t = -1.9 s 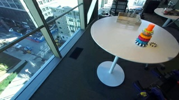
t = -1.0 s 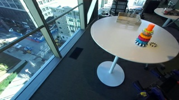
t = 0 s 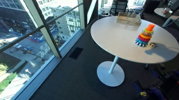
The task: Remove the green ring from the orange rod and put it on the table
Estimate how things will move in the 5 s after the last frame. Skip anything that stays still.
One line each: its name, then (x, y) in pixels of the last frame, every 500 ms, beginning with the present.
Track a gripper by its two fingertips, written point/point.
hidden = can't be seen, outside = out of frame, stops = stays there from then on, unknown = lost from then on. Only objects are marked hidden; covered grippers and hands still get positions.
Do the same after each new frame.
green ring: (149, 31) (149, 31) (149, 31) (149, 31) (149, 31) (149, 31) (149, 31) (149, 31) (149, 31) (149, 30) (152, 26)
gripper: (176, 16)/(167, 18) (167, 19)/(158, 20) (166, 20)/(156, 21) (165, 23)/(155, 24) (161, 25)/(151, 26) (159, 27)/(149, 28) (157, 29)/(148, 30) (155, 30)/(146, 31) (154, 31)/(147, 32) (154, 32)/(147, 32) (155, 29)/(149, 30)

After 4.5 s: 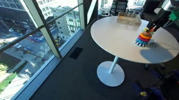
green ring: (149, 31) (151, 27) (154, 23) (156, 19) (154, 22) (153, 24) (153, 25) (152, 26) (147, 29) (143, 34) (139, 39)
gripper: (154, 32)/(147, 32) (155, 30)/(148, 30) (158, 25)/(151, 26) (161, 21)/(154, 22) (160, 23)/(153, 24) (158, 26)/(152, 27) (158, 26)/(152, 28) (157, 26)/(152, 28) (152, 30)/(147, 32) (147, 34)/(142, 37) (143, 39)/(139, 41)

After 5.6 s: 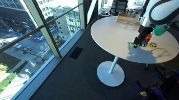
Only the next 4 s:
green ring: (135, 45) (132, 47) (130, 49) stops
gripper: (139, 45)/(135, 48) (135, 47)/(131, 50) (134, 48)/(130, 51) (134, 48)/(130, 51) (137, 45)/(131, 50) (144, 39)/(138, 43) (159, 29)/(152, 34) (177, 16)/(170, 21) outside

